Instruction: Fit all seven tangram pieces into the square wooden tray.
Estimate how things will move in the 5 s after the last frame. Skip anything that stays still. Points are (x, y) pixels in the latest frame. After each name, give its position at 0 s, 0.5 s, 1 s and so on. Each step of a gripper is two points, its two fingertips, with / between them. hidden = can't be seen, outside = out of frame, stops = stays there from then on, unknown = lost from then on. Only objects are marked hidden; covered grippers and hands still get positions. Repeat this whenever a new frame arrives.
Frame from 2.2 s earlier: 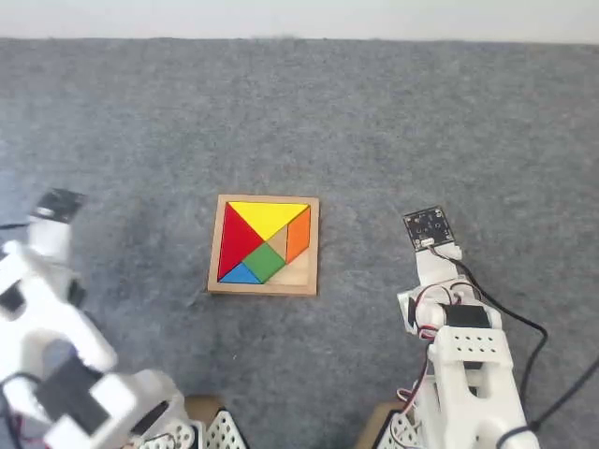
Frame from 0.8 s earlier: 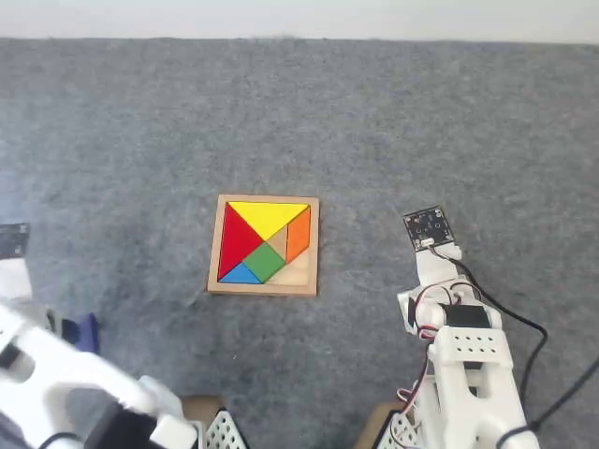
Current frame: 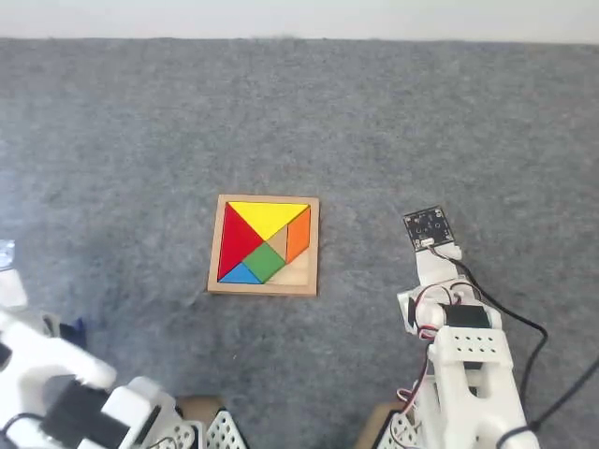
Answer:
purple triangular tangram piece: (72, 345) (72, 346) (86, 369) (83, 379) (84, 370) (83, 369) (85, 369) (89, 367) (86, 361) (91, 349) (93, 347)
left gripper: (49, 354)/(82, 340) (39, 357)/(68, 340) (49, 362)/(81, 349) (62, 353)/(112, 354) (67, 365)/(99, 369) (66, 365)/(97, 369) (71, 361)/(100, 369) (74, 359)/(104, 369) (95, 314)/(125, 322) (78, 349)/(110, 361) (80, 354)/(111, 372)

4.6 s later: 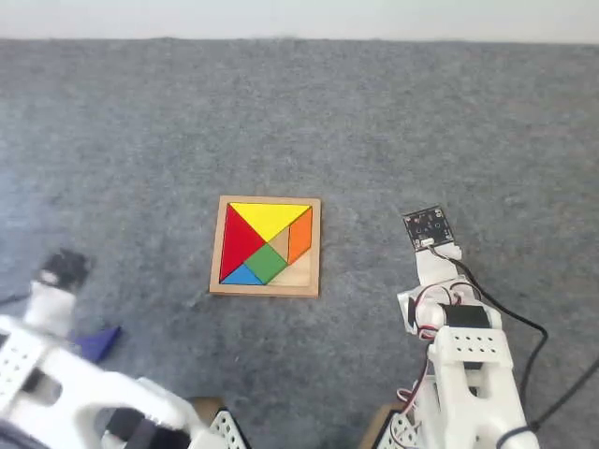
purple triangular tangram piece: (93, 347) (94, 347) (85, 343) (79, 333) (75, 341) (78, 347) (76, 348) (75, 349) (73, 350) (70, 356) (72, 360)
left gripper: (72, 361)/(105, 374) (81, 353)/(112, 371) (71, 342)/(102, 354) (65, 325)/(96, 333) (62, 333)/(94, 337) (48, 350)/(80, 352) (54, 347)/(86, 351) (60, 344)/(93, 351) (60, 344)/(92, 351) (52, 356)/(83, 360) (56, 356)/(87, 362)

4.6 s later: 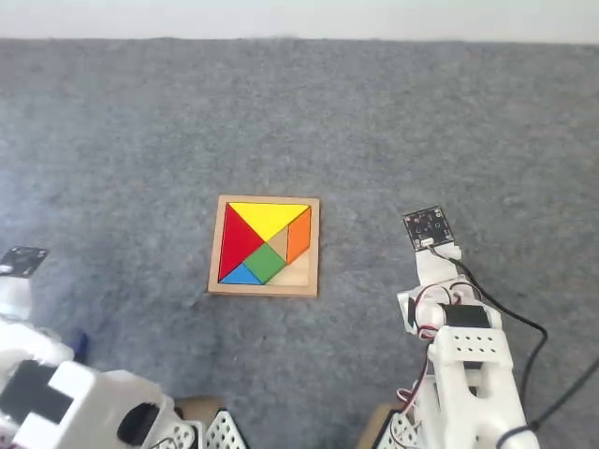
purple triangular tangram piece: (69, 357) (72, 361) (76, 365) (79, 369) (79, 367) (79, 365) (81, 365) (82, 363) (104, 365) (105, 366) (98, 360)
left gripper: (50, 359)/(81, 362) (58, 355)/(89, 362) (66, 351)/(98, 362) (75, 347)/(107, 362) (70, 351)/(101, 367) (65, 356)/(96, 371) (66, 356)/(95, 373) (69, 354)/(97, 371) (88, 352)/(112, 371) (74, 356)/(103, 369) (77, 352)/(103, 365)

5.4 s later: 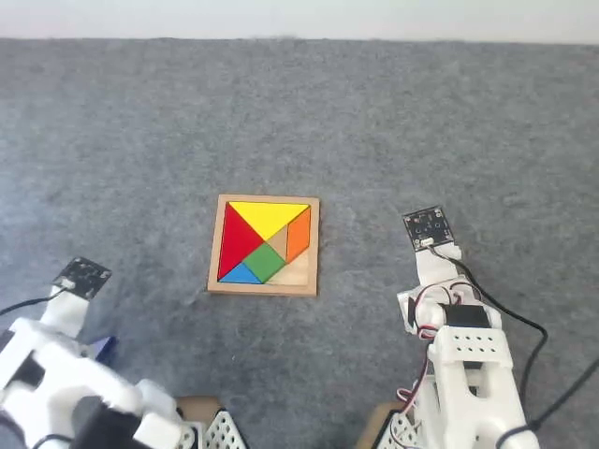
purple triangular tangram piece: (92, 355) (89, 352) (94, 337) (100, 337) (101, 325) hidden hidden hidden hidden (262, 245) (262, 245)
left gripper: (79, 348)/(103, 363) (79, 344)/(98, 361) (84, 330)/(101, 349) (92, 326)/(106, 347) (92, 314)/(107, 334) (135, 272)/(151, 289) (198, 247)/(214, 264) (237, 248)/(254, 265) (237, 246)/(255, 264) (211, 238)/(234, 259) (209, 234)/(230, 254)

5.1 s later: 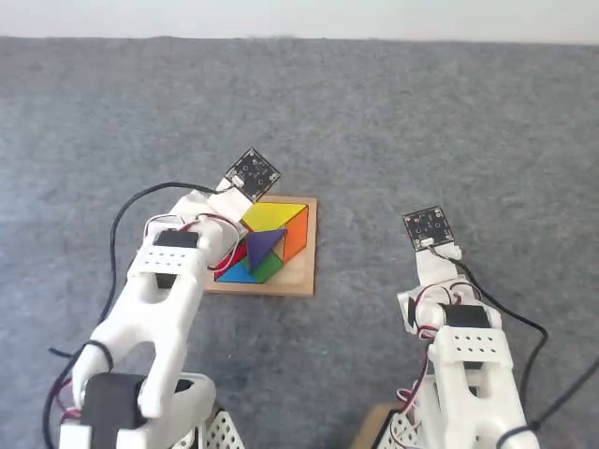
purple triangular tangram piece: (262, 245) (262, 245) (261, 246) (259, 263) (259, 264) (259, 264) (259, 264) (260, 263) (260, 263) (261, 257) (262, 251)
left gripper: (212, 234)/(232, 253) (238, 230)/(257, 247) (247, 234)/(264, 249) (255, 254)/(271, 269) (246, 253)/(263, 269) (205, 272)/(222, 289) (208, 275)/(224, 291) (212, 254)/(226, 268) (190, 240)/(203, 253) (205, 241)/(217, 252) (219, 242)/(231, 252)

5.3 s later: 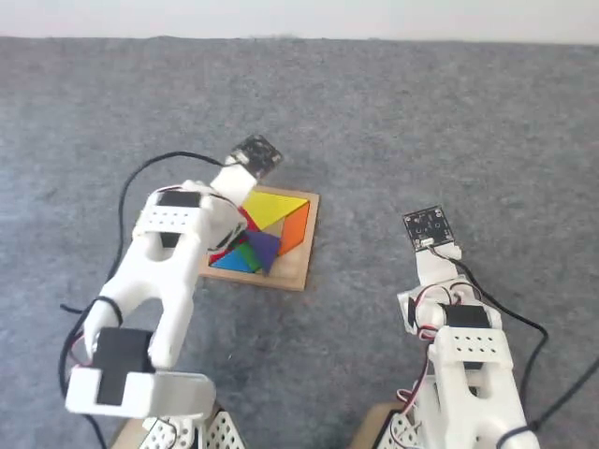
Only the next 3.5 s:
purple triangular tangram piece: (263, 247) (275, 252) (284, 257) (290, 264) stops
left gripper: (228, 242)/(240, 252) (247, 241)/(258, 250) (260, 243)/(270, 252) (268, 248)/(278, 256) (272, 256)/(281, 265) (234, 259)/(245, 265) (215, 277)/(227, 281) (219, 295)/(230, 299)
right gripper: (421, 296)/(432, 294) (421, 296)/(432, 294) (421, 296)/(432, 294) (421, 296)/(432, 294) (421, 296)/(432, 294) (426, 292)/(437, 290) (437, 292)/(448, 290) (441, 297)/(452, 296)

